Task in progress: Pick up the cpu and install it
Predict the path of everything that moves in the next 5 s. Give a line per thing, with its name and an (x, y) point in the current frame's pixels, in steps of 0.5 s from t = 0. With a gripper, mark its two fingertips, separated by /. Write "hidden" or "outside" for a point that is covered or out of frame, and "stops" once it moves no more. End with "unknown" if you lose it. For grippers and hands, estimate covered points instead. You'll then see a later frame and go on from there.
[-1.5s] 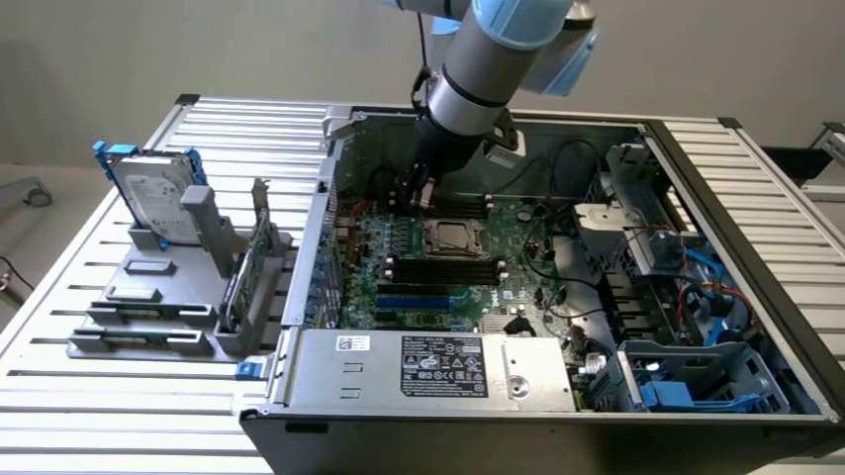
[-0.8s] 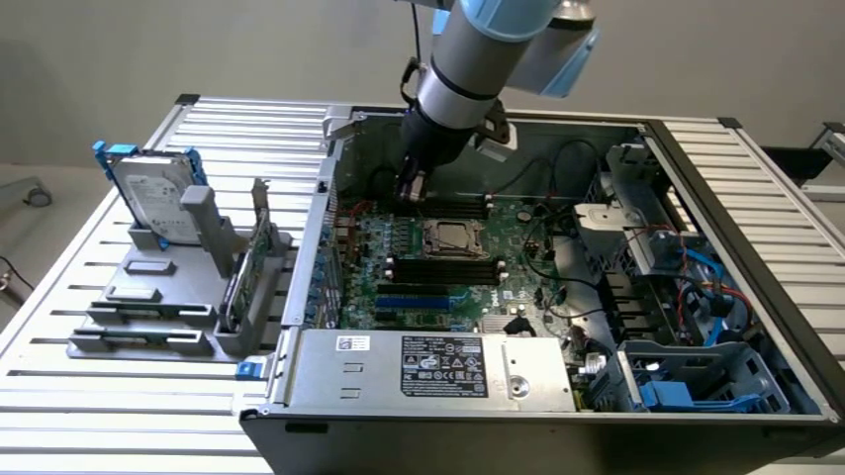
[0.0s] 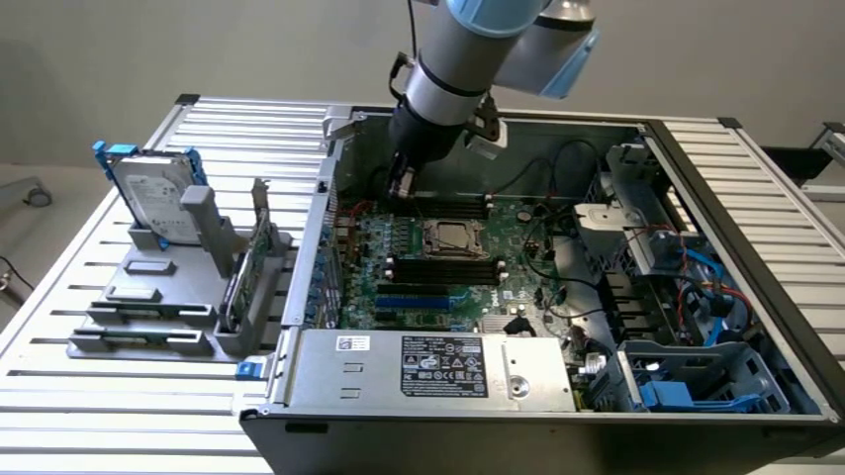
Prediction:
thin metal CPU socket lever: (417, 208) (417, 208) (417, 208) (417, 208) (418, 208) (418, 208) (418, 207) (424, 206) (439, 205) stops
gripper: (389, 201)/(389, 200) (389, 199)/(389, 199) (391, 198)/(391, 198) (393, 196)/(393, 195) (395, 194)/(395, 194) (397, 192)/(397, 191) (399, 190)/(399, 190) (402, 190)/(402, 189) (406, 189)/(406, 189) stops

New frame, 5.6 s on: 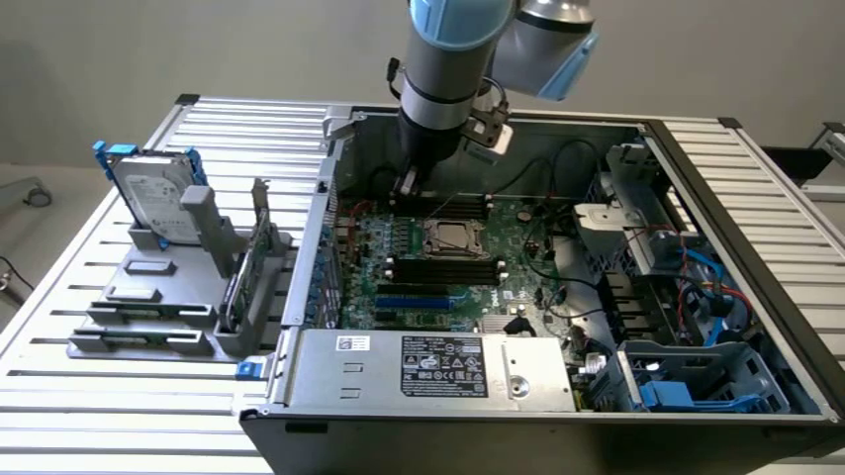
gripper: (415, 193)/(415, 193) (418, 195)/(419, 195) (422, 196)/(422, 196) (424, 197)/(424, 197) (426, 199)/(426, 198) (428, 201)/(429, 201) (430, 205)/(430, 205) (430, 209)/(430, 208) stops

